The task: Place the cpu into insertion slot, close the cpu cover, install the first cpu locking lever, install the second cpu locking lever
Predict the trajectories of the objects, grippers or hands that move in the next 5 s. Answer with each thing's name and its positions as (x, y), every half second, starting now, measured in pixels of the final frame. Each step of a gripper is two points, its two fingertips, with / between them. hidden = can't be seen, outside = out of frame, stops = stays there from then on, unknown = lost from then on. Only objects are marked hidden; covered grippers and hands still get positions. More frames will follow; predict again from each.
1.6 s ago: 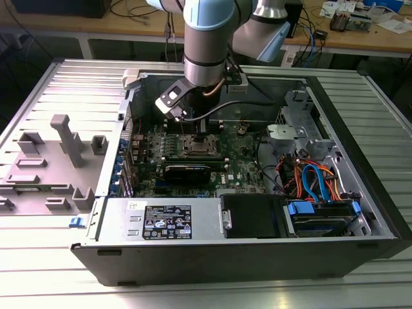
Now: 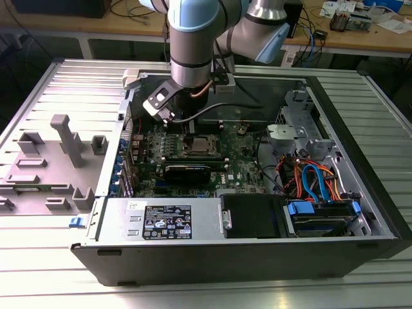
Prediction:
gripper: (189, 142)/(188, 142) (188, 143)/(188, 143) (187, 144)/(187, 143) (187, 144)/(187, 144) (187, 142)/(187, 142) (187, 140)/(187, 140) (191, 140)/(191, 140) (196, 140)/(195, 140) stops

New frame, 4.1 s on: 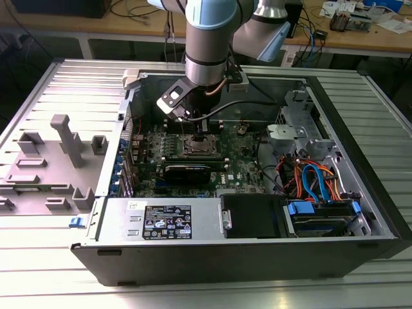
gripper: (199, 140)/(199, 140) (199, 140)/(199, 140) (199, 140)/(199, 139) (199, 138)/(199, 138) (199, 137)/(199, 137) (199, 134)/(199, 134) stops

